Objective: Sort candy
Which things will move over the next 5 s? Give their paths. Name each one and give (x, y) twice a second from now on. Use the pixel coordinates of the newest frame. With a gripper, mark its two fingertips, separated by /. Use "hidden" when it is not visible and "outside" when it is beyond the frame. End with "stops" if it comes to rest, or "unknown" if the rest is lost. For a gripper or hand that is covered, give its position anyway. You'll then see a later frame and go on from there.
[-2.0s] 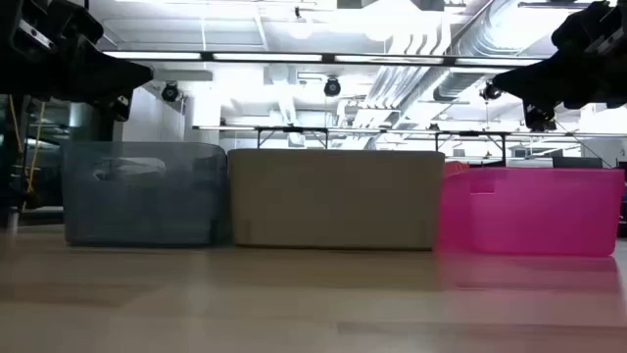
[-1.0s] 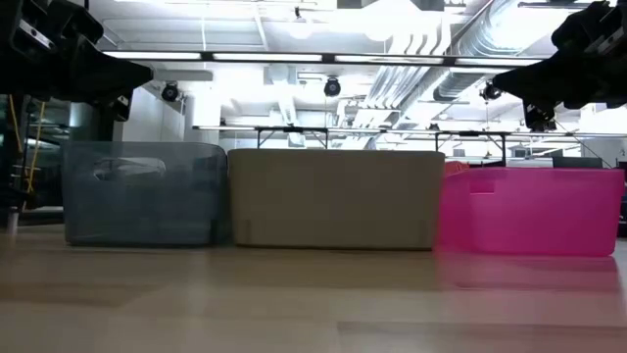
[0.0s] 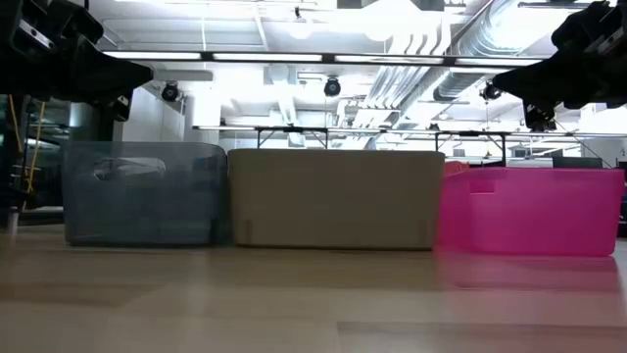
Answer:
robot's right gripper: (493, 85)/(493, 85) (493, 85)/(493, 85) (493, 45)/(493, 45) outside (450, 101)/(456, 105) (470, 195)/(494, 198) (458, 214)/(481, 218) (475, 221)/(476, 221) (406, 121)/(406, 122) (359, 57)/(359, 57) (348, 71)/(348, 71)

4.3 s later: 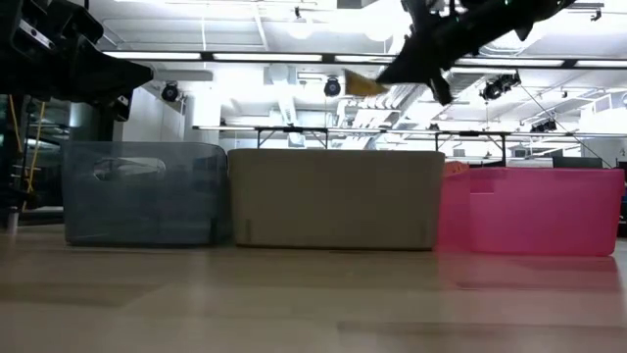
yellow candy bag: hidden hidden hidden hidden hidden hidden hidden hidden (534, 3) (372, 3) (315, 8)
robot's right gripper: (374, 81)/(374, 81) (363, 65)/(363, 65) (350, 109)/(352, 111) (350, 75)/(363, 106) outside outside outside outside outside outside (317, 9)/(317, 9)

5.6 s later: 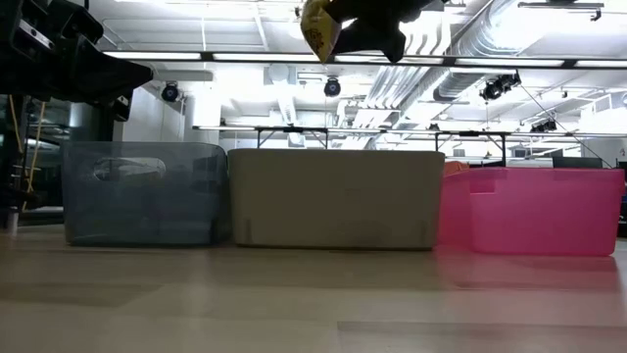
robot's left gripper: (152, 76)/(152, 76) (152, 76)/(152, 76) (152, 76)/(152, 76) (152, 76)/(152, 76) (152, 76)/(152, 76) (154, 50)/(153, 50) (188, 5)/(188, 4) (193, 108)/(204, 103) (143, 163)/(163, 167) (116, 205)/(139, 210) (114, 221)/(125, 223)
robot's right gripper: (320, 27)/(326, 51) (353, 81)/(361, 101) (357, 105)/(366, 115) (318, 49)/(332, 73) outside/(320, 20) outside/(330, 22) (354, 2)/(368, 25) (440, 65)/(450, 77) (441, 78)/(448, 102) (435, 77)/(445, 100) (433, 79)/(447, 102)

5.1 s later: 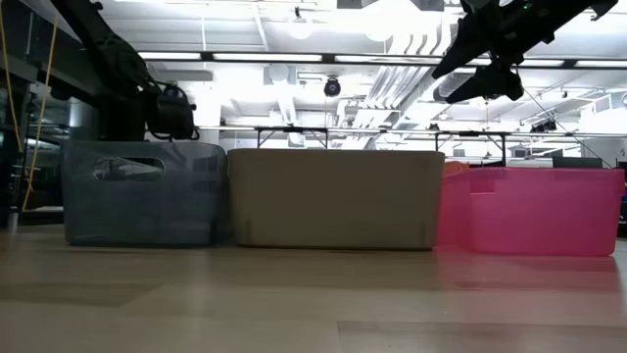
yellow candy bag: hidden (220, 83) (261, 51) (297, 42) (307, 55) hidden hidden hidden hidden hidden hidden
robot's left gripper: (124, 221)/(126, 221) (199, 113)/(199, 113) outside outside (316, 23)/(316, 22) (313, 11)/outside outside outside outside stops
robot's right gripper: (433, 79)/(447, 102) (421, 58)/(433, 84) (411, 28)/(419, 58) (410, 9)/(414, 43) outside/(411, 31) outside/(410, 28) outside/(410, 32) (356, 101)/(375, 120) (330, 193)/(354, 199) (346, 223)/(357, 224) (353, 124)/(353, 124)

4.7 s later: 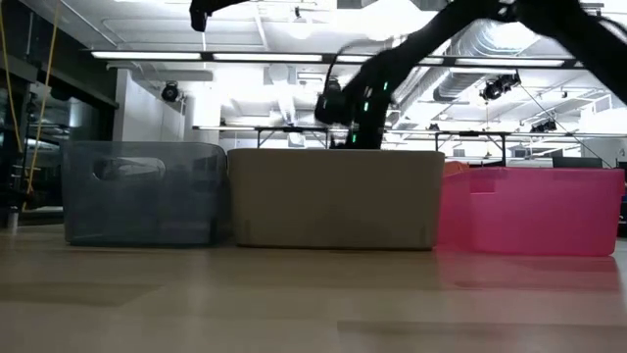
yellow candy packet: hidden hidden hidden (349, 27) (346, 86) hidden hidden hidden hidden hidden hidden
robot's left gripper: outside outside outside outside outside outside (210, 14)/outside outside outside outside outside
robot's right gripper: (354, 205)/(355, 205) (350, 65)/(350, 65) (360, 23)/(360, 23) (357, 17)/(357, 17) (362, 18)/(363, 41) outside/(405, 51) (407, 14)/(407, 55) (389, 48)/(395, 76) (387, 55)/(394, 81) stops

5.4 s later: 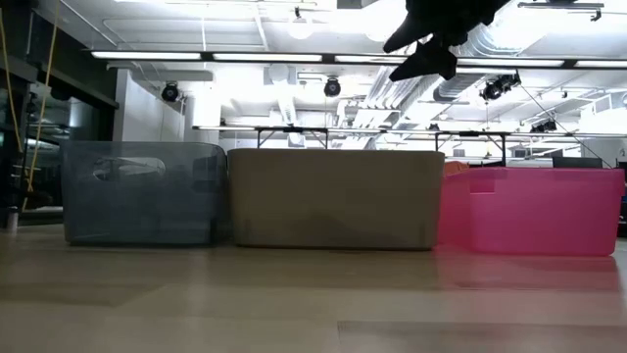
small tan candy packet: hidden (327, 19) (351, 10) (350, 15) hidden hidden hidden hidden hidden hidden hidden
robot's left gripper: outside (332, 8)/(332, 8) (352, 2)/(352, 2) (351, 7)/(351, 4) (331, 18)/outside outside (271, 1)/outside (266, 12)/outside (262, 27)/(269, 15) (250, 21)/(254, 9) (246, 21)/(252, 7)
robot's right gripper: (385, 52)/(391, 79) outside/(374, 24) outside outside outside outside/(366, 23) (313, 122)/(335, 134) (295, 193)/(320, 199) (304, 220)/(327, 223) (311, 184)/(312, 184) (334, 110)/(334, 110)

